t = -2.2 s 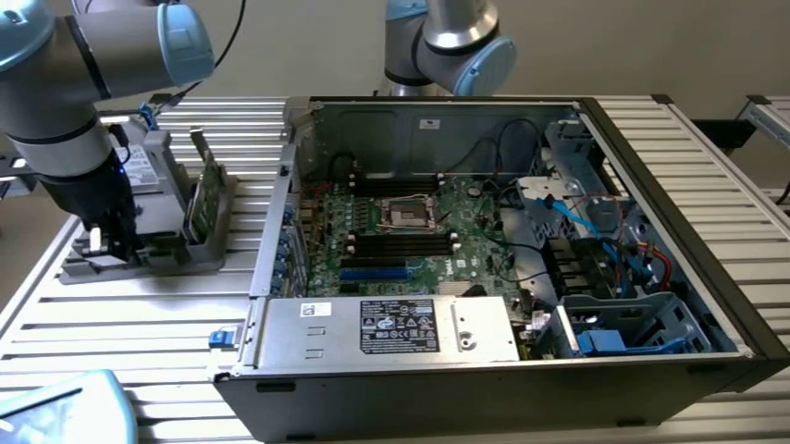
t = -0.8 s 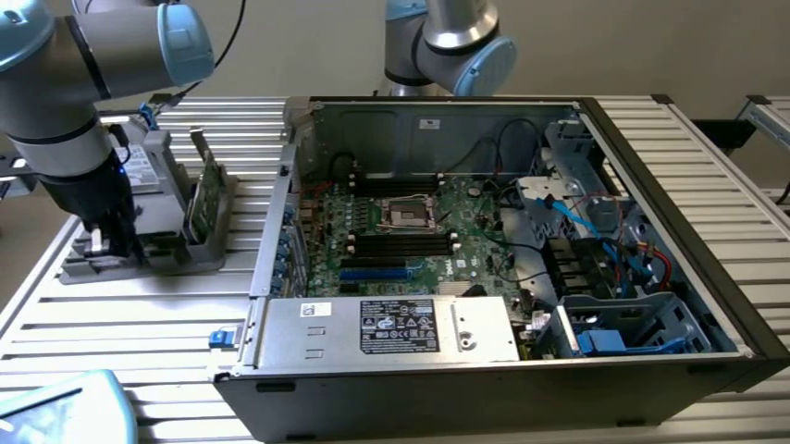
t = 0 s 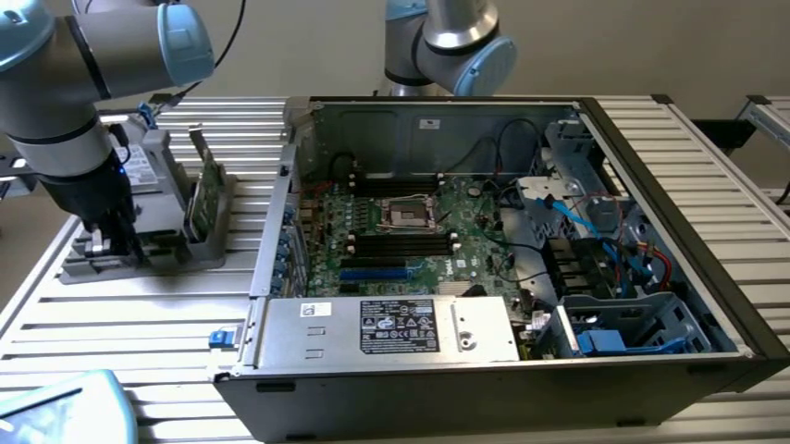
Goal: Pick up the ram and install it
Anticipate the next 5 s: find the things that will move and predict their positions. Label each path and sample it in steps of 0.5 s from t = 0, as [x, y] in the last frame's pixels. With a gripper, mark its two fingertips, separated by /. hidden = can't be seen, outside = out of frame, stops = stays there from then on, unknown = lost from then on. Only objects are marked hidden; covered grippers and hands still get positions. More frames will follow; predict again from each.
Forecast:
green RAM stick: [118, 261] [118, 261] [118, 261] [118, 261] [118, 261] [118, 261] [117, 258] [115, 254] [110, 247] [105, 239] [98, 230]
gripper: [131, 256]/[131, 259] [131, 257]/[131, 259] [131, 257]/[131, 259] [131, 257]/[131, 259] [131, 257]/[131, 259] [131, 257]/[131, 259] [129, 254]/[129, 256] [126, 250]/[126, 252] [123, 244]/[123, 247] [117, 236]/[117, 238] [110, 225]/[109, 227]

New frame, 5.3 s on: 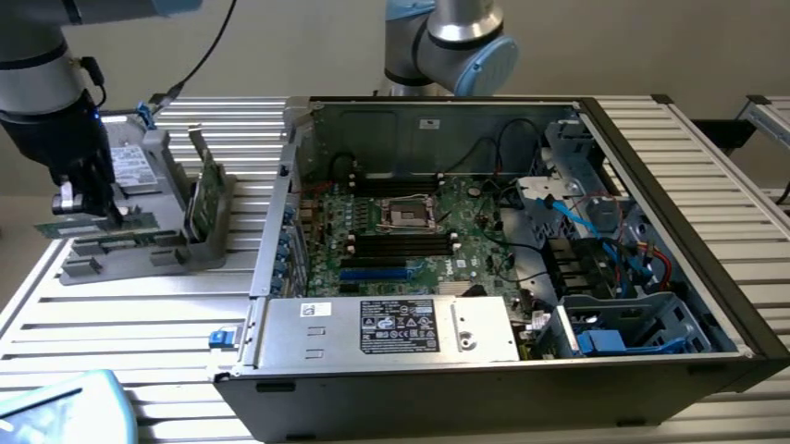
green RAM stick: [95, 226] [99, 219] [102, 208] [106, 195] [111, 181] [116, 168] [121, 154] [126, 141] [129, 129] [135, 125] [146, 126]
gripper: [110, 221]/[110, 224] [114, 213]/[113, 215] [118, 200]/[117, 202] [123, 190]/[122, 192] [129, 176]/[129, 178] [135, 163]/[134, 165] [142, 148]/[142, 150] [148, 133]/[148, 136] [153, 121]/[153, 123] [158, 119]/[158, 122] [174, 121]/[174, 123]

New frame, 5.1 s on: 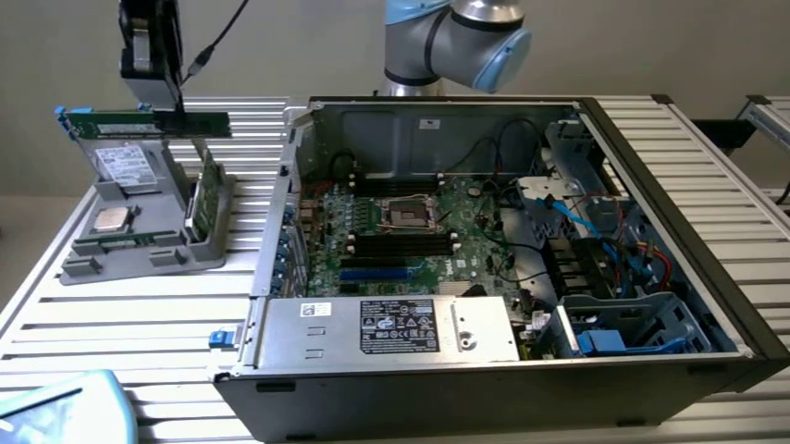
green RAM stick: [148, 126] [173, 127] [198, 128] [223, 129] [248, 130] [274, 132] [299, 132] [325, 134] [349, 134] [368, 134] [374, 134]
gripper: [178, 121]/[178, 124] [200, 123]/[200, 125] [224, 124]/[224, 127] [248, 126]/[248, 128] [272, 127]/[272, 129] [297, 128]/[297, 131] [321, 129]/[321, 132] [345, 130]/[346, 133] [370, 131]/[371, 134] [389, 131]/[390, 134] [395, 132]/[396, 135]

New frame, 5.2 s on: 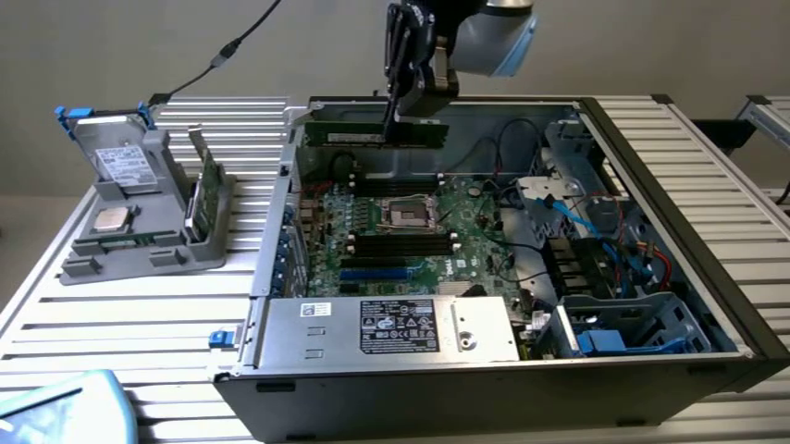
green RAM stick: [377, 134] [388, 136] [400, 138] [412, 139] [425, 143] [430, 145] [430, 148] [426, 149] [420, 148] [419, 149] [418, 155]
gripper: [395, 132]/[396, 134] [397, 132]/[398, 134] [411, 133]/[412, 136] [430, 136]/[431, 139] [441, 140]/[442, 143] [448, 143]/[449, 146] [446, 145]/[447, 147] [441, 146]/[442, 149] [434, 144]/[435, 146] [433, 145]/[434, 147] [433, 151]/[434, 153]

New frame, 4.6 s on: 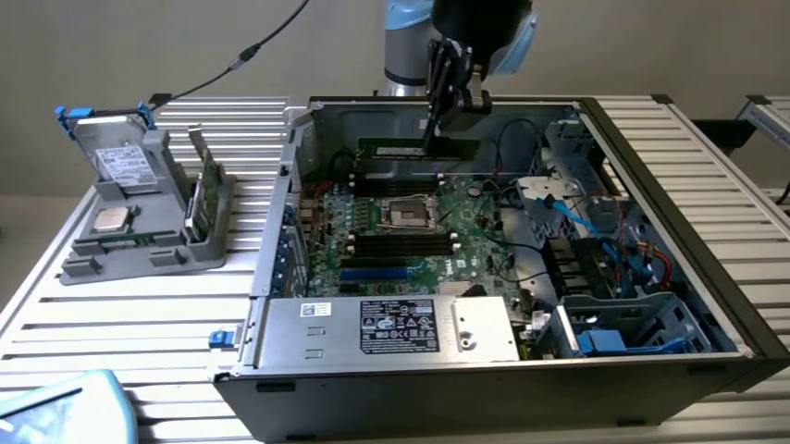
green RAM stick: [418, 149] [418, 156] [418, 162] [416, 168] [415, 174] [415, 180] [415, 185] [415, 191] [415, 195] stops
gripper: [433, 146]/[434, 148] [433, 153]/[434, 155] [432, 160]/[433, 162] [431, 166]/[432, 168] [430, 172]/[431, 174] [429, 178]/[430, 180] [429, 184]/[430, 186] [428, 190]/[429, 192] [428, 195]/[429, 197] [430, 197]/[431, 199] [427, 201]/[428, 203]

